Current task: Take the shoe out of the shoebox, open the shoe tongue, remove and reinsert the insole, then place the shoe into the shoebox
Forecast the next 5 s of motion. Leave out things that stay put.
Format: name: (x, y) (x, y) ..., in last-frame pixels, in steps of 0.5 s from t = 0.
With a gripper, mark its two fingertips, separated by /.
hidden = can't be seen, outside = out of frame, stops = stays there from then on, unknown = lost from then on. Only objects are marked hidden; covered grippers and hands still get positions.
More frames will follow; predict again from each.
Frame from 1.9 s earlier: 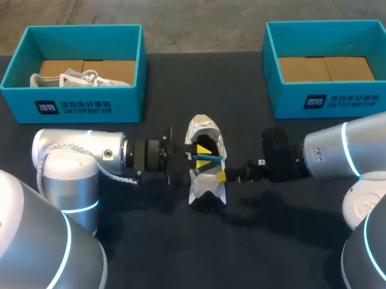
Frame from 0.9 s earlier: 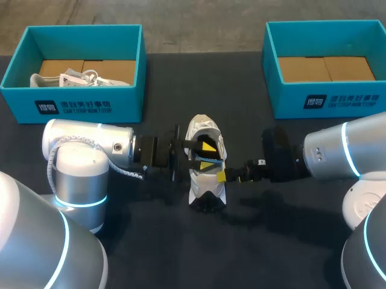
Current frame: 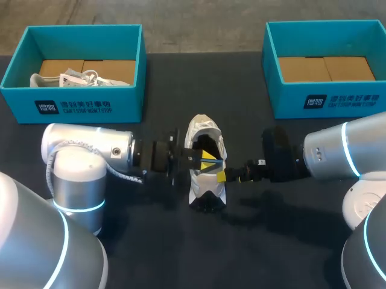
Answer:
robot's left gripper: (215, 160)/(215, 162) (213, 161)/(212, 163) (214, 153)/(213, 162) (214, 160)/(213, 163) (213, 161)/(213, 163) (214, 148)/(212, 166) (211, 135)/(209, 163) (208, 131)/(204, 159) (201, 141)/(199, 147) (196, 146)/(196, 146) (198, 146)/(198, 146)

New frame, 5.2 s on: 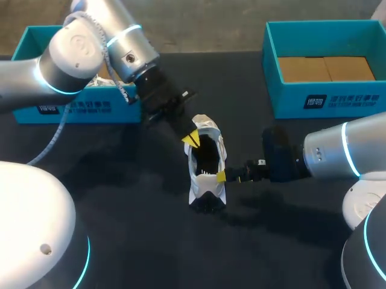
robot's left gripper: (198, 146)/(198, 146) (193, 146)/(193, 146) (196, 150)/(195, 150) (196, 149)/(195, 149) (191, 154)/(191, 154) (200, 157)/(199, 157) (202, 168)/(202, 168) (209, 176)/(209, 176) (211, 181)/(211, 181) (214, 182)/(214, 182) (212, 186)/(211, 186)
robot's right gripper: (218, 179)/(239, 179) (228, 170)/(249, 169) (249, 152)/(272, 151) (266, 141)/(289, 140) (284, 135)/(307, 133) (290, 136)/(313, 134) stops

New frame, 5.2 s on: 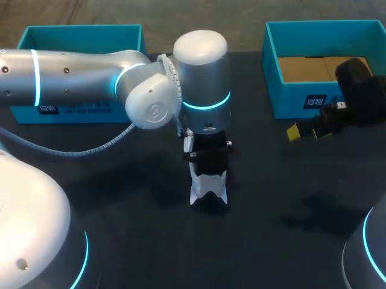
robot's left gripper: (214, 180)/(213, 180) (204, 167)/(204, 167) (203, 161)/(202, 161) (205, 154)/(199, 154) (217, 153)/(188, 156) (218, 149)/(186, 152) (220, 135)/(188, 138) (220, 121)/(188, 125) (208, 123)/(196, 124) (207, 139)/(197, 141) (211, 149)/(201, 150)

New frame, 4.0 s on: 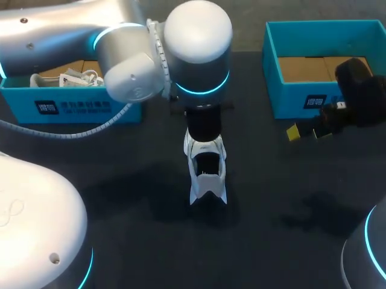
robot's left gripper: (208, 123)/(196, 124) (207, 139)/(197, 141) (211, 149)/(201, 150) (210, 148)/(199, 150) (211, 142)/(197, 147) (206, 136)/(190, 148) (203, 134)/(177, 155) (198, 124)/(177, 149) (186, 130)/(180, 160) (191, 153)/(198, 185) (205, 169)/(209, 201)

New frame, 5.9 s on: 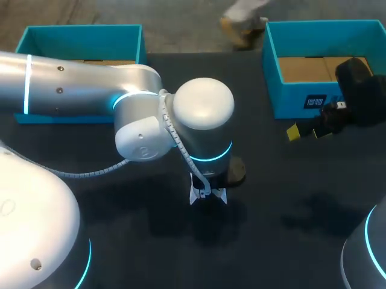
white sneaker with black heel: (206, 162) (207, 160) (208, 156) (205, 145) (203, 118) (200, 98) (198, 96) (196, 96) (175, 84) (140, 66) (112, 51)
robot's left gripper: (206, 181)/(209, 211) (207, 186)/(208, 205) (209, 194)/(209, 200) (205, 185)/(204, 191) (201, 162)/(201, 168) (195, 147)/(194, 154) (194, 147)/(193, 153) (193, 147)/(193, 153) (171, 130)/(170, 136) (133, 100)/(132, 104) (94, 83)/(92, 87)

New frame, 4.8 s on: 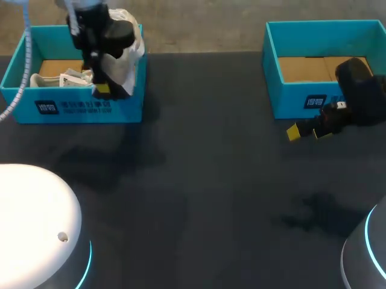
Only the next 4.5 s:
white sneaker with black heel: (119, 54) (102, 46) (84, 38) (74, 33) (72, 32) (62, 26) (46, 17) (35, 9) (40, 11) (49, 16)
robot's left gripper: (107, 87)/(106, 91) (78, 79)/(76, 83) (56, 64)/(54, 67) (58, 60)/(56, 63) (58, 60)/(56, 63) (44, 54)/(41, 57) (21, 43)/(19, 46) (18, 39)/(16, 42) (18, 36)/(15, 39) (11, 36)/(6, 39)

